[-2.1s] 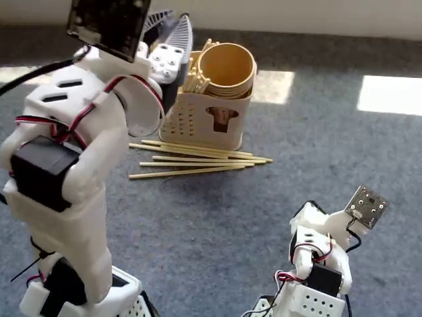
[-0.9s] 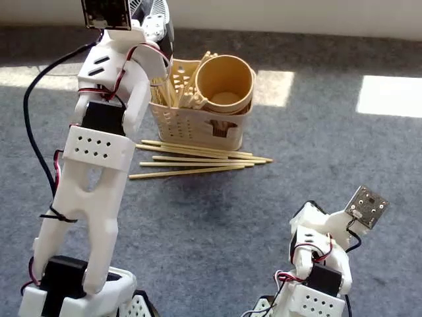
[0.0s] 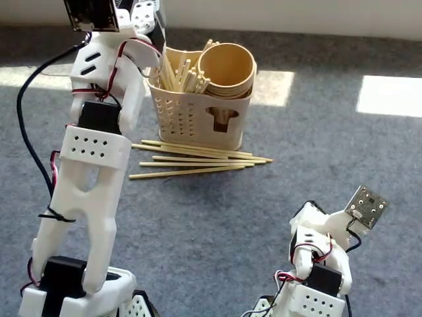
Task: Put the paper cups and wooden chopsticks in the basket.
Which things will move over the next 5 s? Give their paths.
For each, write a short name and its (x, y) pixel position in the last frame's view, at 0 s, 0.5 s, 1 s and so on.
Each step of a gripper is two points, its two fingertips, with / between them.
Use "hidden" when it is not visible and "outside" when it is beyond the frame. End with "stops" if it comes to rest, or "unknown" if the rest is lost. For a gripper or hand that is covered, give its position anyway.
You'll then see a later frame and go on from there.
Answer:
wooden chopstick: (187, 172) (187, 172) (187, 172) (187, 172) (187, 172) (187, 172) (187, 172) (187, 172) (187, 172) (187, 168) (180, 189)
wooden chopstick: (197, 164) (197, 164) (197, 164) (197, 164) (197, 164) (197, 164) (197, 164) (197, 164) (197, 164) (197, 163) (190, 185)
left gripper: (127, 0)/(153, 0) (130, 0)/(156, 0) (134, 0)/(159, 0) (137, 0)/(162, 0) (151, 50)/(170, 56) (165, 100)/(178, 112) (177, 141)/(184, 159) (178, 148)/(183, 169) (179, 153)/(184, 176) (182, 156)/(185, 171) (180, 183)/(182, 190)

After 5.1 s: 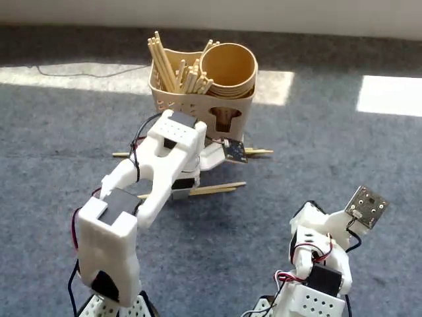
wooden chopstick: (179, 195) (179, 182) (177, 157) (170, 81) (162, 21) (155, 28) (163, 55) (169, 99) stops
wooden chopstick: (189, 191) (189, 177) (187, 149) (175, 72) (162, 11) (154, 19) (165, 46) (181, 92) stops
left gripper: (179, 189)/(181, 195) (170, 182)/(172, 188) (160, 165)/(164, 170) (159, 83)/(167, 86) (158, 14)/(168, 15) (151, 26)/(160, 26) (154, 60)/(166, 61) (132, 78)/(160, 78) (107, 133)/(130, 131) (82, 188)/(100, 185) (79, 205)/(94, 201)
right gripper: (308, 203)/(313, 201) (308, 203)/(313, 201) (308, 203)/(313, 201) (308, 203)/(313, 201) (308, 203)/(313, 201) (308, 203)/(313, 201) (308, 203)/(313, 201) (308, 203)/(313, 201) (308, 203)/(313, 201) (308, 203)/(313, 201) (293, 177)/(298, 176)

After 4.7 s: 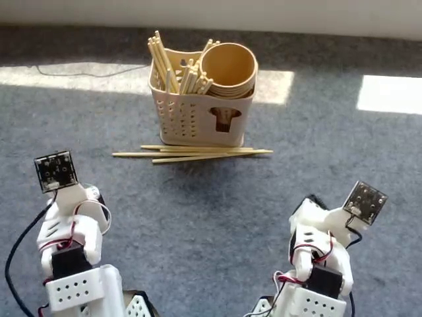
wooden chopstick: (208, 157) (208, 157) (208, 157) (208, 157) (208, 161) (206, 167) (200, 182) stops
wooden chopstick: (169, 155) (169, 155) (169, 155) (169, 155) (169, 157) (168, 161) (164, 168) stops
wooden chopstick: (216, 151) (216, 151) (216, 151) (216, 151) (216, 156) (214, 164) (210, 180) stops
wooden chopstick: (197, 149) (197, 149) (197, 149) (197, 149) (194, 151) (191, 155) (187, 164) stops
right gripper: (307, 197)/(313, 195) (287, 162)/(293, 161) (275, 142)/(280, 140) (265, 145)/(271, 144) (256, 155)/(261, 154) (246, 168)/(252, 166) (233, 188)/(240, 186) (212, 188)/(221, 183) (183, 192)/(197, 179) (166, 187)/(180, 173) (166, 186)/(178, 173)

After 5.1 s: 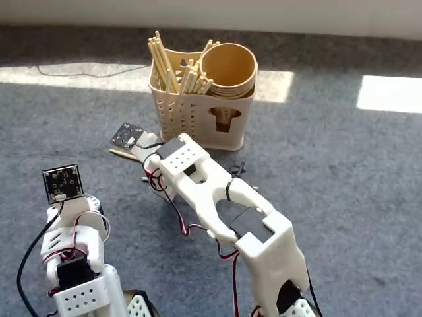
wooden chopstick: (200, 184) (196, 204) (186, 190) (162, 128) (166, 103) (169, 83) hidden hidden hidden hidden (182, 98)
right gripper: (166, 186)/(178, 173) (169, 181)/(173, 177) (161, 160)/(166, 157) (147, 97)/(154, 94) (148, 43)/(161, 42) (148, 5)/(166, 4) (146, 30)/(165, 26) (143, 54)/(163, 47) (144, 84)/(164, 75) (157, 136)/(174, 124) (167, 176)/(181, 163)

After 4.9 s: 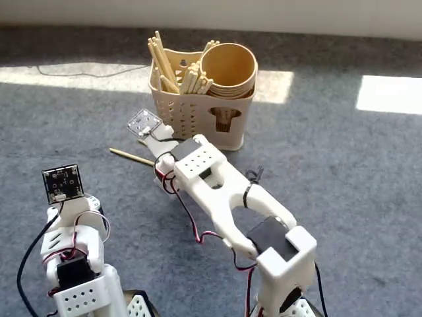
wooden chopstick: (164, 168) (161, 165) (162, 166) (164, 169) (160, 155) (149, 120) (147, 65) (158, 30) (177, 37) (180, 67) (183, 91)
right gripper: (168, 177)/(183, 164) (163, 173)/(176, 161) (162, 171)/(170, 164) (164, 172)/(168, 167) (158, 157)/(163, 153) (144, 120)/(150, 117) (141, 62)/(149, 59) (152, 25)/(161, 23) (173, 33)/(181, 32) (172, 56)/(184, 50) (163, 67)/(183, 57)

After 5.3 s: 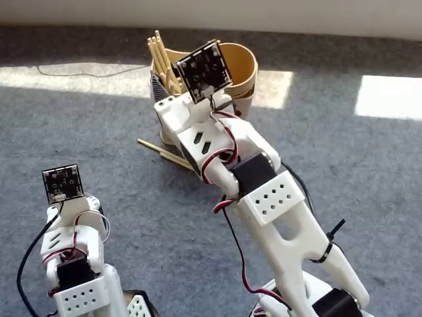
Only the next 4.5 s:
wooden chopstick: (210, 180) (210, 180) (210, 180) (210, 179) (210, 178) (206, 183) (190, 165) (166, 131) (142, 97) (149, 32)
right gripper: (152, 73)/(174, 63) (161, 110)/(180, 100) (170, 148)/(186, 137) (175, 170)/(189, 159) (175, 168)/(186, 159) (176, 167)/(183, 161) (160, 141)/(165, 136) (130, 98)/(136, 92) (101, 54)/(108, 48) (111, 0)/(120, 0)

